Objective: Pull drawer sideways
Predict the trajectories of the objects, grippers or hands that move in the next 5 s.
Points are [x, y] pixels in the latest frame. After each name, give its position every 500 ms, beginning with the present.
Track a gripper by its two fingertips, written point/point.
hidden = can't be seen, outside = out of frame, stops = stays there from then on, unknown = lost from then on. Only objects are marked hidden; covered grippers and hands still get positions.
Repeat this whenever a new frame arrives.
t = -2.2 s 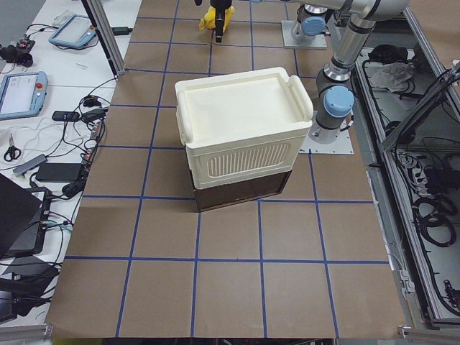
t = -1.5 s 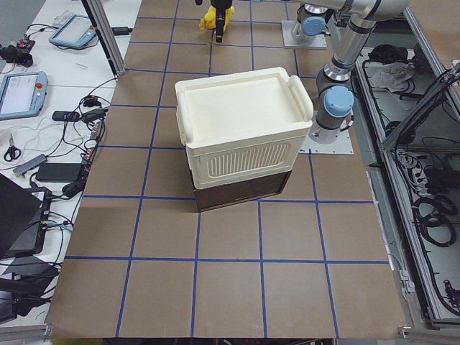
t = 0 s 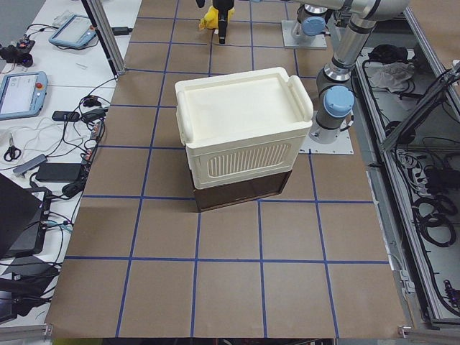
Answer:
robot's left gripper: [222, 44]/[223, 30] [222, 45]/[223, 31] [223, 49]/[223, 35] [227, 60]/[228, 50] [232, 72]/[231, 66] [231, 90]/[232, 89] [226, 104]/[231, 109] [223, 113]/[230, 119] [221, 119]/[228, 125] [224, 124]/[227, 127] [225, 125]/[227, 127]

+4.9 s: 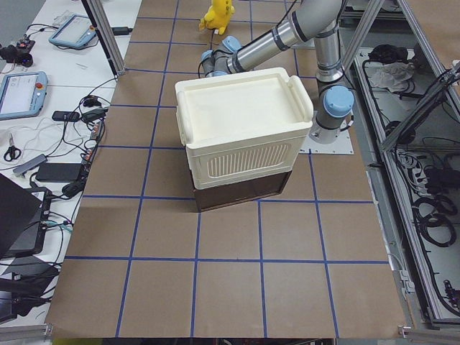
robot's left gripper: [225, 125]/[227, 127] [224, 124]/[226, 126] [223, 120]/[225, 122] [223, 117]/[225, 119] [222, 113]/[224, 115] [222, 110]/[224, 112] [221, 109]/[224, 111] [219, 109]/[222, 111] [219, 107]/[222, 110] [220, 105]/[222, 107] [220, 102]/[222, 104]

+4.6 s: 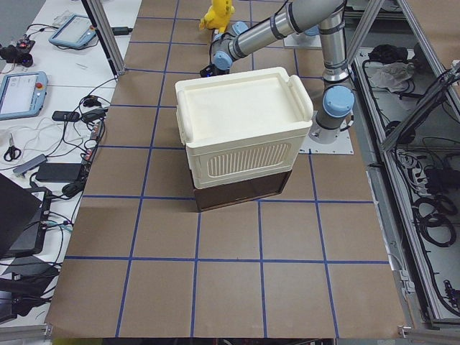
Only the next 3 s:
robot's left gripper: [220, 104]/[222, 106] [220, 101]/[222, 104] [219, 99]/[221, 102] [217, 99]/[220, 101] [217, 87]/[224, 95] [229, 69]/[233, 72] [236, 48]/[238, 43]

